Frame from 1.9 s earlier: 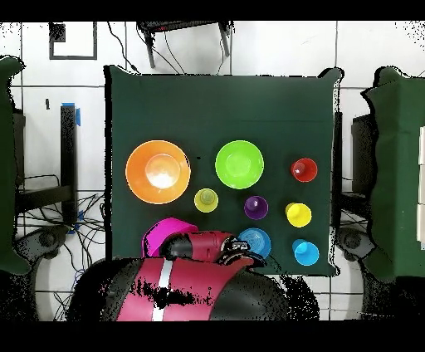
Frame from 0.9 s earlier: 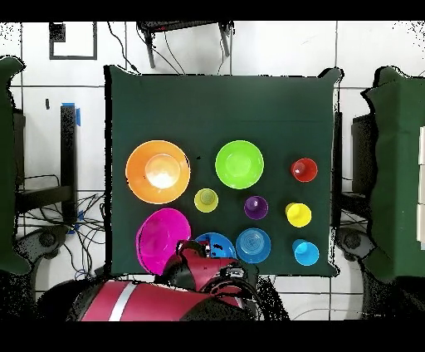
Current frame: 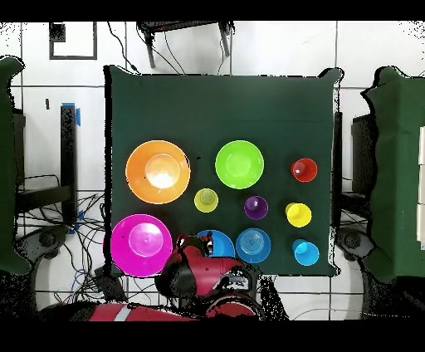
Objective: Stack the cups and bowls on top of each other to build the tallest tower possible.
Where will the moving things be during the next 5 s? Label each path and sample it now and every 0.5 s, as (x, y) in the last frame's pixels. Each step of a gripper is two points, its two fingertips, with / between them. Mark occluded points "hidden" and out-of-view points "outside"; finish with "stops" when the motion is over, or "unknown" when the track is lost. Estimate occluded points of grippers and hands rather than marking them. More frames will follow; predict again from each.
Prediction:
smooth blue bowl: (211, 252) (212, 252) (212, 252) (212, 252) (212, 252) (229, 235) (229, 238) (229, 239) (227, 241) (223, 244) (219, 244)
small ribbed blue bowl: (254, 246) (254, 246) (254, 246) (254, 246) (254, 246) (268, 242) stops
gripper: (196, 231)/(208, 232) (200, 231)/(212, 232) (200, 231)/(212, 232) (200, 231)/(212, 232) (200, 231)/(212, 232) (206, 232)/(206, 232) (206, 232)/(206, 232) (206, 232)/(206, 232) (209, 237)/(209, 237) (207, 246)/(207, 246) (205, 244)/(205, 244)

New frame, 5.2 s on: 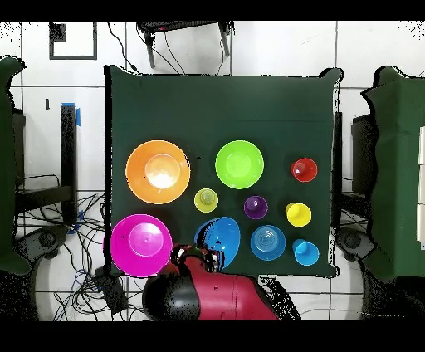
smooth blue bowl: (217, 243) (216, 250) (205, 272) (201, 274) (201, 262) (206, 247) (209, 229) (207, 214) (207, 206) (206, 203) (208, 202)
gripper: (203, 243)/(203, 243) (203, 252)/(203, 252) (192, 275)/(192, 275) (186, 276)/(186, 276) (188, 263)/(188, 263) (192, 249)/(192, 249) (196, 229)/(196, 229) (195, 215)/(195, 215) (195, 206)/(195, 206) (195, 203)/(195, 203) (198, 201)/(198, 201)

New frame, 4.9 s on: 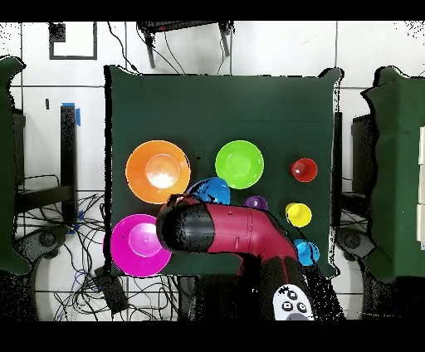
smooth blue bowl: (207, 202) (212, 200) (215, 196) (218, 195) (222, 197) (227, 200) (230, 198) (207, 197) (214, 195) (216, 195) (215, 206)
gripper: (197, 201)/(197, 201) (202, 198)/(202, 198) (208, 191)/(208, 191) (207, 192)/(207, 192) (211, 197)/(211, 197) (219, 199)/(219, 199) (227, 196)/(227, 196) (198, 199)/(198, 199) (202, 196)/(202, 196) (206, 195)/(206, 195) (206, 205)/(206, 205)

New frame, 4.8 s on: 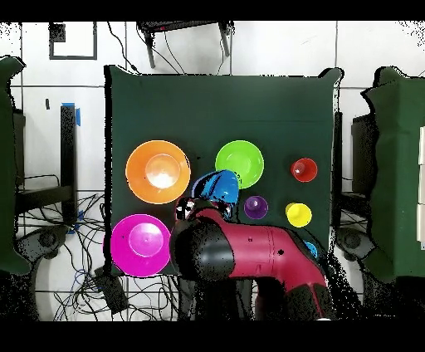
smooth blue bowl: (215, 196) (214, 220) (210, 242) (208, 246) (210, 224) (211, 194) (206, 174) (204, 155) (205, 141) hidden (218, 105)
gripper: (206, 196)/(206, 196) (203, 228)/(203, 228) (200, 257)/(200, 257) (195, 256)/(195, 256) (200, 231)/(200, 231) (201, 200)/(201, 200) (197, 175)/(197, 175) (192, 161)/(192, 161) (193, 135)/(193, 135) (201, 105)/(201, 105) (206, 85)/(206, 85)

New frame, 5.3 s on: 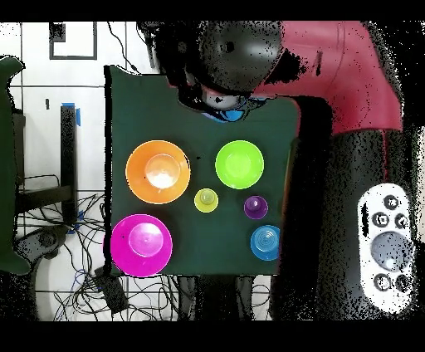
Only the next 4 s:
smooth blue bowl: (222, 96) (224, 98) (228, 100) (227, 102) hidden hidden hidden hidden (161, 108)
gripper: (211, 74)/(211, 74) (215, 74)/(215, 74) (217, 76)/(217, 76) (216, 78)/(216, 78) (215, 80)/(215, 80) (215, 82)/(215, 82) (215, 82)/(215, 82) (216, 82)/(216, 82) (216, 79)/(216, 79)

